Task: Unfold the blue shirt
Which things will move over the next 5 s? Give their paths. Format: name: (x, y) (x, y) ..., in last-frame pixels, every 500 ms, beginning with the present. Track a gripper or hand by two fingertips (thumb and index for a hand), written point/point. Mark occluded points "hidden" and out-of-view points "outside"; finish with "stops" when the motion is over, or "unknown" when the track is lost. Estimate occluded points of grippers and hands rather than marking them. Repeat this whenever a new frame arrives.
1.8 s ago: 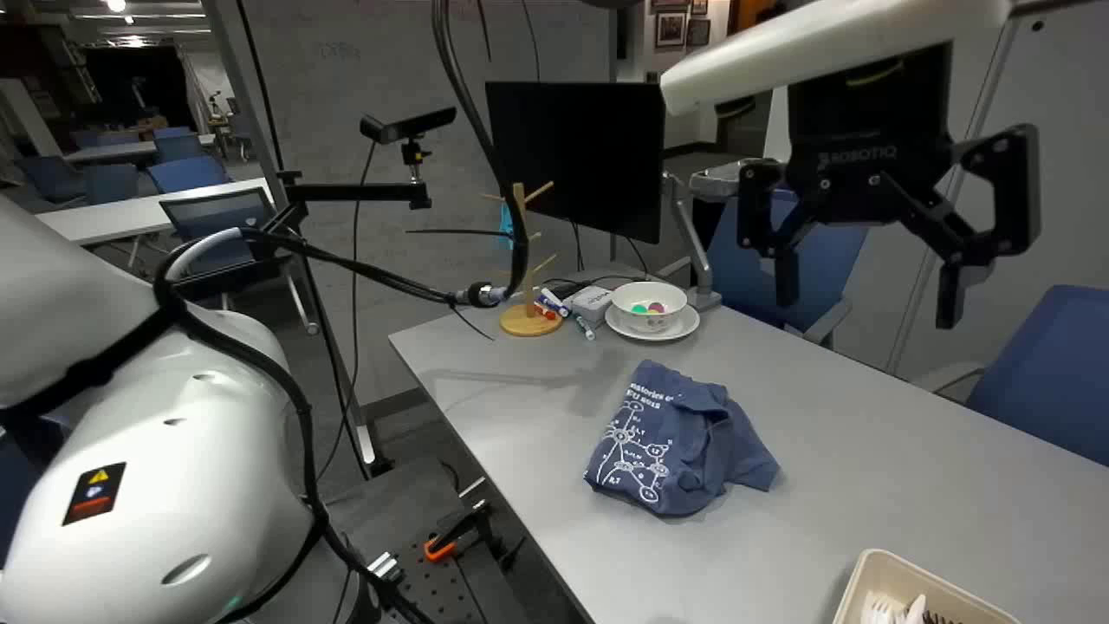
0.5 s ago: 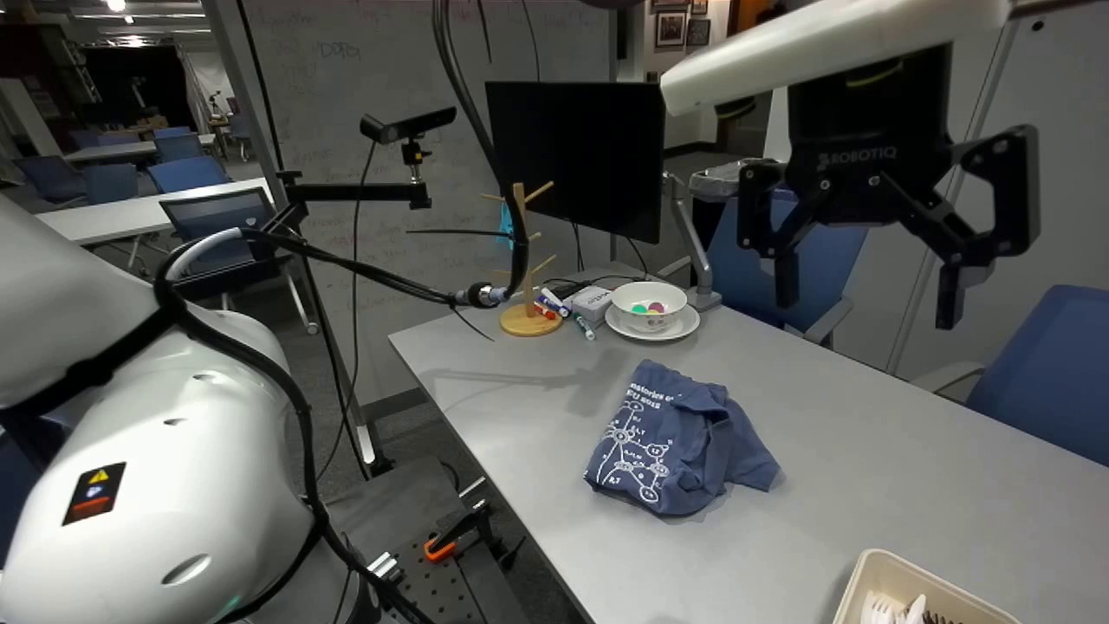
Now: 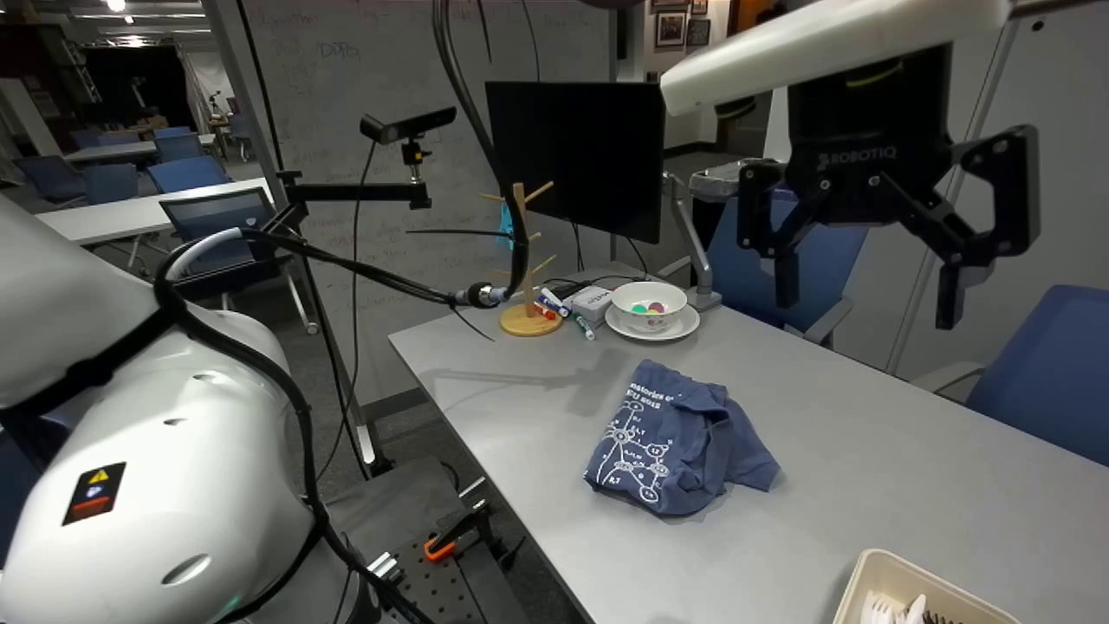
gripper: (940, 324)/(793, 306) (932, 323)/(789, 306) (830, 326)/(725, 303) (737, 308)/(661, 289) (732, 310)/(659, 291) (738, 321)/(667, 304) (725, 355)/(661, 338) (708, 384)/(650, 364) (711, 408)/(655, 390) (738, 418)/(682, 403) (731, 422)/(696, 413)

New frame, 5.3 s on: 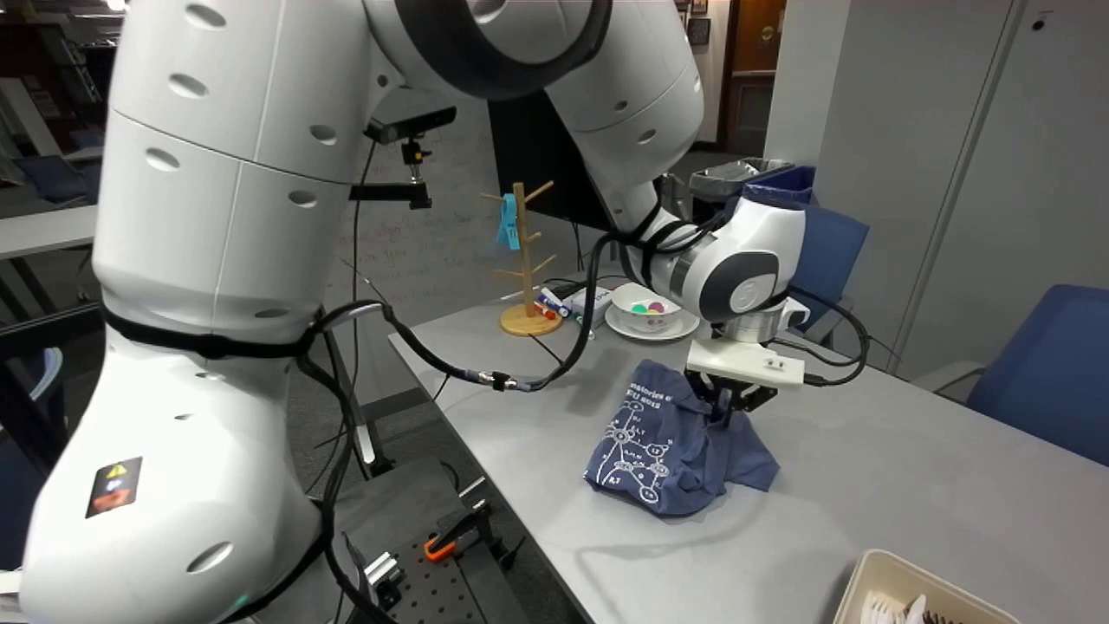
blue shirt: (677, 442) (667, 429) (657, 416) (645, 421) (633, 425) stops
gripper: (724, 423)/(711, 420) (705, 376)/(703, 376) (621, 305)/(620, 305) (570, 283)/(569, 283) (553, 308)/(534, 300) (577, 309)/(530, 291) (611, 317)/(563, 304) (632, 358)/(585, 350) (635, 385)/(590, 379) stops

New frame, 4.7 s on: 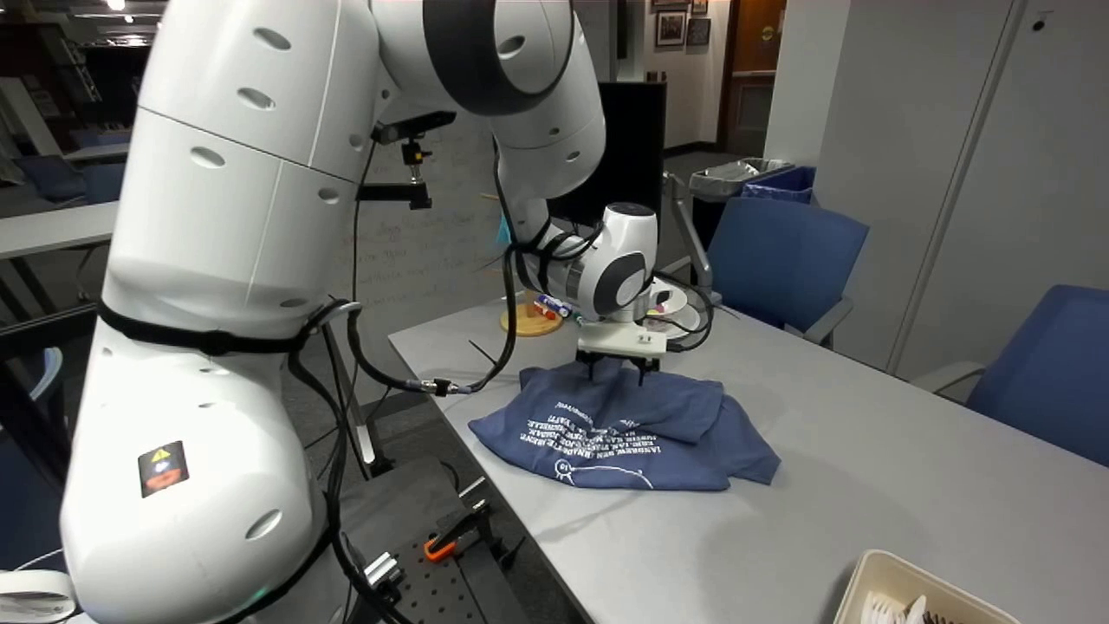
blue shirt: (626, 428) (626, 428) (631, 429) (652, 437) (698, 454) (728, 454) (747, 444) stops
human hand: outside (24, 361)/(31, 388) (51, 386)/(51, 419) (70, 414)/(67, 451) (71, 435)/(71, 473) (72, 429)/(78, 464) (75, 423)/(82, 454) (52, 347)/(52, 377) outside outside outside
gripper: (637, 382)/(592, 376) (650, 396)/(604, 389) (658, 413)/(613, 404) (689, 418)/(643, 408) (747, 441)/(695, 430) (776, 446)/(724, 434) (787, 428)/(738, 416) (791, 416)/(742, 404) (755, 377)/(708, 368) (673, 356)/(629, 349) (628, 371)/(585, 367)

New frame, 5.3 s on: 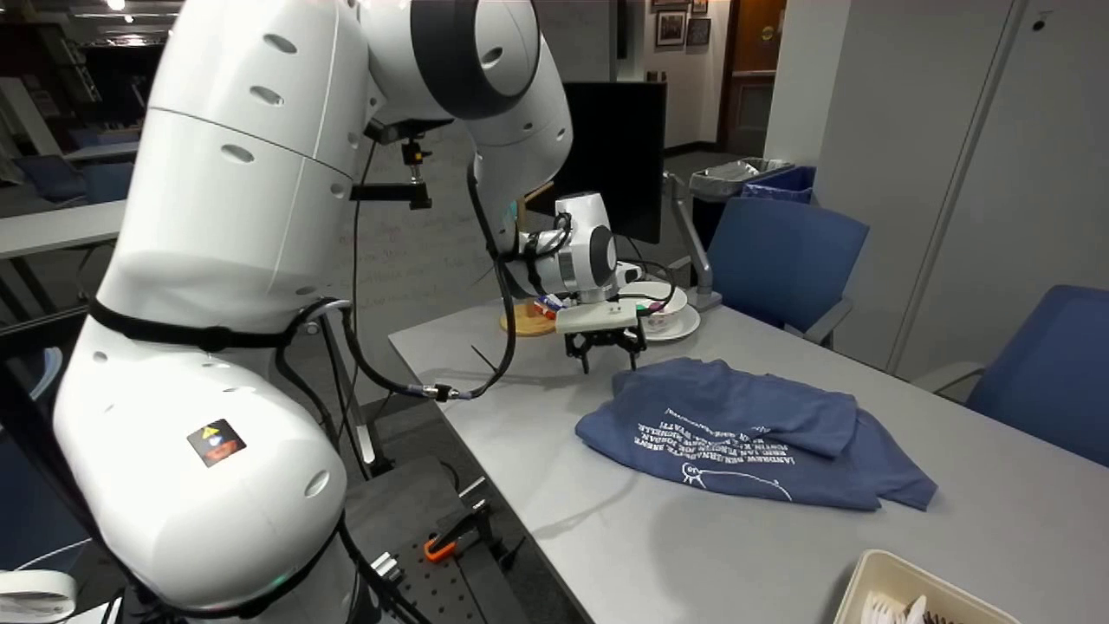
blue shirt: (750, 439) (750, 439) (750, 439) (750, 439) (750, 439) (750, 439) (750, 439) (751, 437) (754, 434) (757, 442) (740, 486)
gripper: (631, 367)/(587, 370) (635, 368)/(598, 373) (624, 379)/(612, 380) (620, 380)/(619, 380) (630, 382)/(606, 384) (631, 386)/(603, 388) (621, 388)/(619, 388) (631, 382)/(630, 382) (660, 339)/(659, 338) (674, 394)/(672, 394) (559, 453)/(558, 453)

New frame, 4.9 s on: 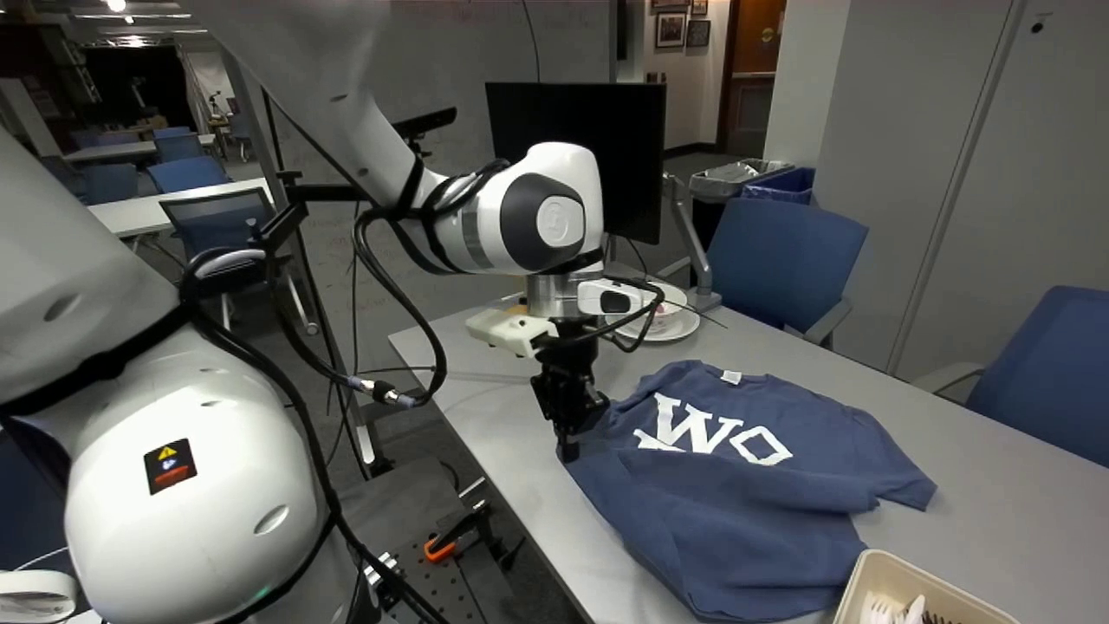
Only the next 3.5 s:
blue shirt: (742, 485) (732, 489) (723, 493) stops
gripper: (571, 457)/(571, 456) (514, 440)/(498, 429) (522, 427)/(486, 403) (556, 402)/(512, 385) (559, 399)/(516, 383) (564, 399)/(521, 383) (581, 393)/(540, 382) (604, 387)/(564, 381)

